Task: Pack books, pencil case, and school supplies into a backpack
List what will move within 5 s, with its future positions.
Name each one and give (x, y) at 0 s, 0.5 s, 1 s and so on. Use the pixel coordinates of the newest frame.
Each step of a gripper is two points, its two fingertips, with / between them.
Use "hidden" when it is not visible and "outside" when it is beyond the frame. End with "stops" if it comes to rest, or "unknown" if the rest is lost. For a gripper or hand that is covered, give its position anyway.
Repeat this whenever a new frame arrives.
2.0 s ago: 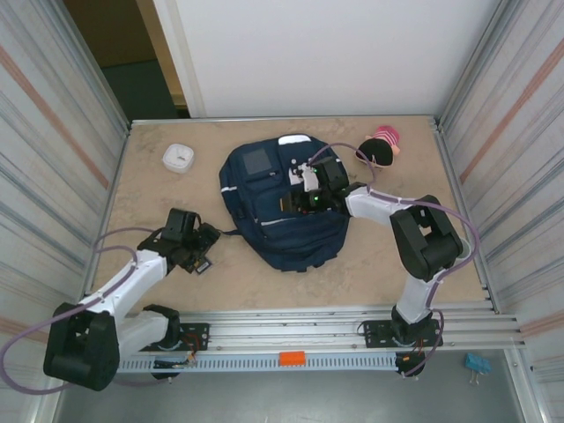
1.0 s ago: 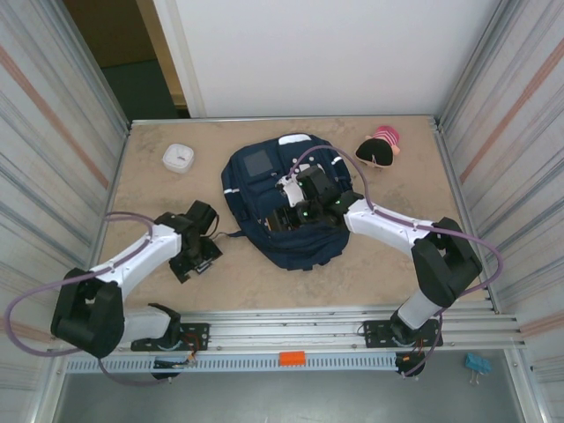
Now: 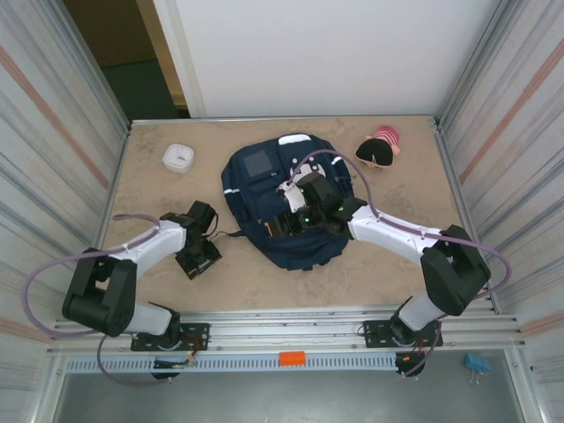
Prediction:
navy blue backpack: (288, 201) (288, 201) (288, 201) (288, 201) (288, 201) (288, 201) (288, 201) (288, 204) (285, 218) (282, 226) (282, 226)
small gray calculator: (197, 260) (240, 246) (283, 233) (294, 233) (312, 222) (342, 209) (358, 205) (357, 209) (334, 227) (312, 233) (302, 223)
robot's left gripper: (198, 272)/(212, 262) (226, 250)/(243, 249) (271, 234)/(280, 249) (284, 233)/(291, 250) (284, 228)/(294, 250) (289, 209)/(300, 234) (293, 204)/(302, 220) (296, 195)/(297, 197) (288, 210)/(289, 211) (288, 217)/(290, 218) (291, 215)/(293, 216)
robot's right gripper: (269, 226)/(279, 221) (277, 221)/(286, 218) (299, 217)/(308, 217) (299, 231)/(308, 231) (305, 227)/(307, 227) (363, 202)/(364, 204) (363, 205)/(365, 206) (369, 206)/(370, 207) (340, 227)/(341, 228) (317, 232)/(319, 233) (300, 222)/(301, 223)

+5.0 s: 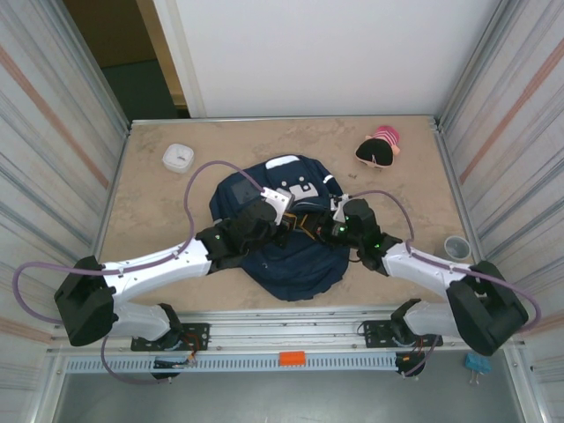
navy blue backpack: (282, 226) (277, 223) (294, 230) stops
robot's left gripper: (291, 215)/(293, 216) (286, 214)/(288, 215) (288, 213)/(290, 214) (289, 214)/(290, 214) (285, 223)/(300, 233) (261, 225)/(284, 237) (233, 230)/(254, 243) (247, 236)/(253, 261) (255, 239)/(257, 261) (262, 257)/(262, 260) (262, 259)/(262, 259)
robot's right gripper: (300, 221)/(302, 223) (296, 215)/(304, 223) (312, 225)/(321, 231) (310, 228)/(318, 231) (320, 220)/(330, 222) (304, 239)/(318, 227) (293, 266)/(301, 244) (301, 255)/(304, 246) (310, 239)/(314, 233) (319, 237)/(335, 225) (314, 250)/(329, 252)

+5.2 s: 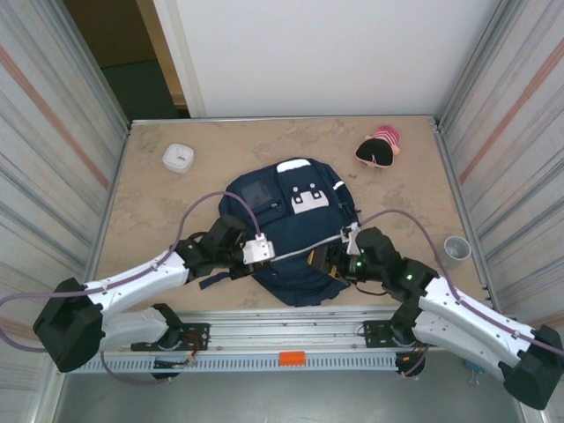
robot's left gripper: (261, 258)/(261, 258) (263, 259)/(263, 259) (268, 264)/(269, 264) (270, 270)/(270, 270) (279, 276)/(279, 276) (277, 261)/(284, 278) (275, 246)/(276, 270) (287, 239)/(286, 257) (283, 251)/(283, 252) stops
robot's right gripper: (309, 258)/(321, 265) (302, 256)/(309, 264) (302, 252)/(303, 253) (301, 245)/(302, 246) (296, 244)/(297, 245) (300, 234)/(301, 235) (307, 232)/(308, 233) (307, 233)/(308, 233) (307, 229)/(308, 229) (315, 228)/(324, 227) (298, 261)/(308, 258)

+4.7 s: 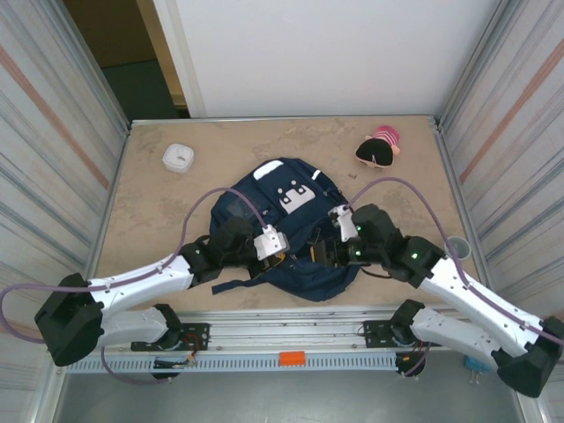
navy blue backpack: (286, 228) (286, 228) (286, 228) (282, 226) (279, 223) (278, 221) (278, 221) (272, 222) (265, 222) (260, 222) (259, 222)
robot's left gripper: (282, 253)/(282, 253) (283, 253)/(283, 253) (282, 253)/(282, 253) (273, 244)/(274, 244) (254, 234)/(256, 236) (214, 229)/(232, 230) (226, 248)/(234, 237) (240, 245)/(245, 235) (233, 239)/(233, 238) (220, 237)/(221, 236) (205, 209)/(224, 210)
robot's right gripper: (311, 249)/(321, 246) (294, 261)/(303, 258) (294, 262)/(299, 260) (318, 245)/(319, 244) (301, 250)/(302, 249) (274, 258)/(275, 257) (269, 261)/(270, 261) (266, 262)/(267, 262) (278, 254)/(279, 254) (302, 244)/(303, 244) (302, 244)/(303, 243)

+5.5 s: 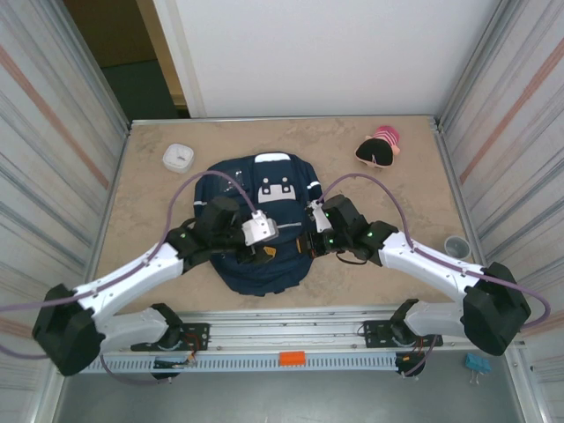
navy blue backpack: (259, 222) (259, 222) (262, 225) (262, 225) (262, 223) (261, 220) (269, 217) (286, 214) stops
robot's left gripper: (268, 229)/(274, 250) (287, 234)/(288, 241) (285, 234)/(285, 235) (287, 238)/(287, 240) (273, 218)/(284, 241) (223, 222)/(245, 225) (224, 236)/(245, 235) (231, 225)/(258, 227) (162, 211)/(198, 212) (165, 219)/(197, 222) (167, 199)/(198, 200)
robot's right gripper: (298, 244)/(299, 243) (298, 244)/(299, 244) (308, 235)/(309, 234) (312, 226)/(313, 226) (318, 203)/(331, 204) (290, 222)/(301, 222) (296, 224)/(306, 225) (328, 219)/(345, 223) (385, 190)/(416, 200) (383, 204)/(412, 211) (377, 197)/(406, 200)

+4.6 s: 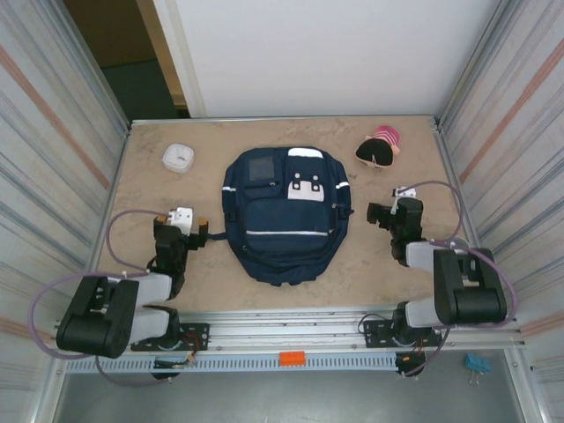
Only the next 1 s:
robot's left gripper: (167, 215)/(199, 219) (162, 194)/(193, 193) (166, 198)/(196, 197)

